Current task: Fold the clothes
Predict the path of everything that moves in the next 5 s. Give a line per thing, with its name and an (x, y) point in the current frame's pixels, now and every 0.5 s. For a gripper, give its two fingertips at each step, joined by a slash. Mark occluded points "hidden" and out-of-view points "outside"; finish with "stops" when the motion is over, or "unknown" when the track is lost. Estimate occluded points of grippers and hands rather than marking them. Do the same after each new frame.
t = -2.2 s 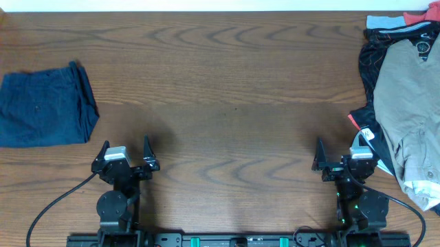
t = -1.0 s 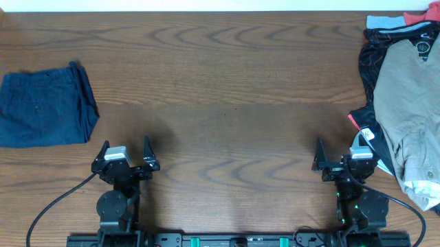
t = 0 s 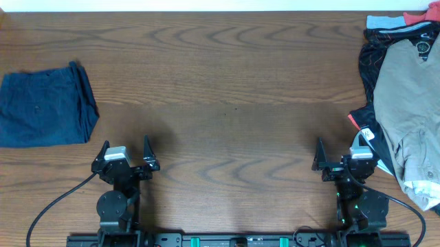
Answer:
khaki shorts: (412, 120) (412, 120) (412, 120) (412, 120) (412, 120) (412, 120) (412, 120) (412, 120) (412, 120) (408, 122) (366, 123)
robot's left gripper: (109, 142)/(145, 137) (109, 142)/(145, 137) (109, 142)/(145, 137) (110, 142)/(145, 137) (124, 145)/(156, 140) (121, 139)/(155, 133) stops
robot's right gripper: (319, 139)/(358, 136) (319, 139)/(358, 136) (319, 139)/(358, 136) (319, 138)/(358, 136) (319, 140)/(357, 138) (321, 134)/(359, 133) (319, 115)/(355, 115) (379, 127)/(403, 142) (392, 132)/(400, 139) (393, 113)/(393, 113) (332, 79)/(332, 79)

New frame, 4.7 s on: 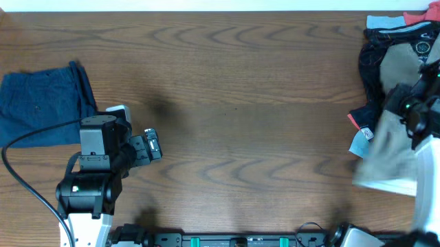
khaki shorts: (406, 123) (340, 122) (324, 122) (321, 122) (321, 122) (312, 122) (265, 119) (218, 117) (209, 117) stops
robot's left gripper: (121, 141)/(156, 134) (121, 141)/(156, 134) (122, 142)/(156, 134) (153, 147)/(181, 135) (201, 153)/(229, 148) (233, 164)/(237, 163) (159, 138)/(160, 137) (112, 106)/(143, 89) (141, 151)/(172, 137) (171, 162)/(199, 155) (173, 170)/(200, 163)
robot's right gripper: (393, 89)/(393, 89) (288, 81)/(290, 79) (291, 99)/(326, 100) (345, 119)/(383, 131) (348, 125)/(386, 138) (348, 125)/(386, 138) (334, 126)/(370, 139) (320, 123)/(353, 134) (296, 106)/(326, 108) (262, 73)/(288, 70) (275, 102)/(297, 103)

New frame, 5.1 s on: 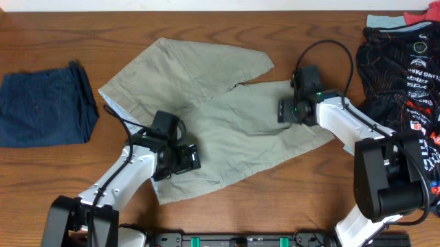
khaki shorts: (209, 117) (211, 132) (213, 148) (213, 148) (213, 148) (213, 148) (213, 141) (232, 143) stops
robot's left gripper: (172, 172)/(199, 165) (163, 212)/(192, 202) (159, 201)/(188, 188) (161, 194)/(188, 181) (161, 193)/(188, 181) (161, 193)/(188, 181) (161, 192)/(189, 180) (163, 164)/(191, 154) (154, 170)/(183, 161) (148, 153)/(177, 146) (160, 153)/(167, 152)
robot's right gripper: (281, 114)/(303, 115) (299, 166)/(327, 166) (289, 139)/(320, 138) (239, 123)/(258, 104) (223, 130)/(235, 111) (234, 105)/(234, 105) (272, 42)/(272, 42) (311, 59)/(347, 54) (291, 121)/(326, 120) (297, 152)/(332, 156) (301, 161)/(335, 167)

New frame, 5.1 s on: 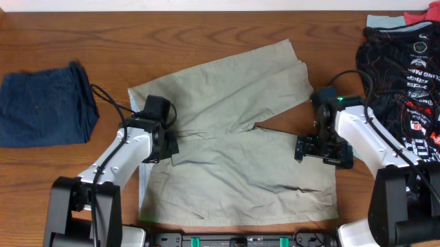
khaki shorts: (232, 143) (222, 132) (204, 128) (202, 127) (215, 122) (240, 113) stops
robot's left gripper: (163, 152)/(165, 151) (153, 102)/(153, 102) (111, 115)/(129, 107) (115, 142)/(135, 133) (119, 148)/(139, 138) (130, 154)/(153, 141) (133, 168)/(156, 153) (150, 193)/(164, 171) (160, 196)/(169, 173) (171, 196)/(180, 175) (175, 202)/(183, 182)
robot's right gripper: (301, 161)/(335, 168) (296, 141)/(328, 148) (286, 146)/(317, 152) (279, 154)/(300, 158) (296, 137)/(296, 137) (313, 110)/(341, 123) (335, 139)/(364, 161) (334, 155)/(355, 184) (332, 153)/(349, 181) stops

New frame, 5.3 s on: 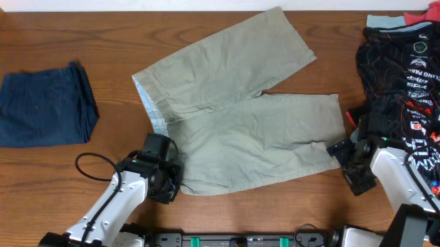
khaki shorts: (240, 113) (239, 115) (239, 115) (239, 115) (238, 116) (239, 116) (245, 108) (254, 95) (234, 91) (228, 91) (231, 93)
robot's left gripper: (178, 187)/(179, 185) (174, 191)/(175, 190) (174, 191)/(175, 190) (174, 191)/(175, 190) (172, 195)/(172, 195) (174, 167)/(175, 167) (175, 170)/(176, 169) (161, 120)/(162, 120) (138, 95)/(139, 93) (139, 123)/(152, 98) (141, 132)/(157, 110)
robot's right gripper: (334, 156)/(352, 185) (336, 160)/(355, 188) (339, 156)/(355, 180) (342, 160)/(352, 176) (343, 171)/(343, 171) (361, 149)/(361, 149) (383, 141)/(383, 141) (363, 75)/(363, 75) (323, 36)/(324, 37) (289, 63)/(314, 74) (297, 81)/(321, 90)

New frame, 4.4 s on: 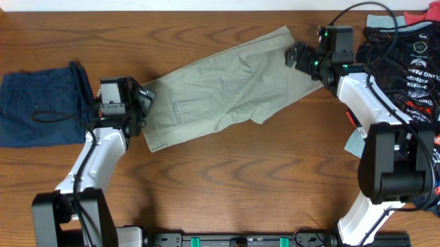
khaki shorts: (228, 91) (228, 91) (241, 105) (251, 116) (251, 116) (256, 116) (247, 123) (229, 126) (221, 127) stops
robot's left gripper: (137, 117)/(149, 91) (140, 130)/(156, 107) (144, 153)/(160, 136) (143, 147)/(166, 132) (155, 134)/(176, 123) (183, 135)/(184, 135) (173, 140)/(174, 139) (168, 116)/(169, 115) (168, 109)/(169, 109) (166, 114)/(166, 113) (166, 114)/(166, 113)
robot's right gripper: (287, 55)/(312, 66) (294, 80)/(321, 91) (320, 117)/(320, 117) (337, 135)/(342, 136) (326, 109)/(361, 120) (304, 104)/(335, 109) (288, 109)/(288, 109) (221, 147)/(221, 147) (203, 161)/(206, 159) (246, 129)/(255, 127) (294, 137)/(302, 137)

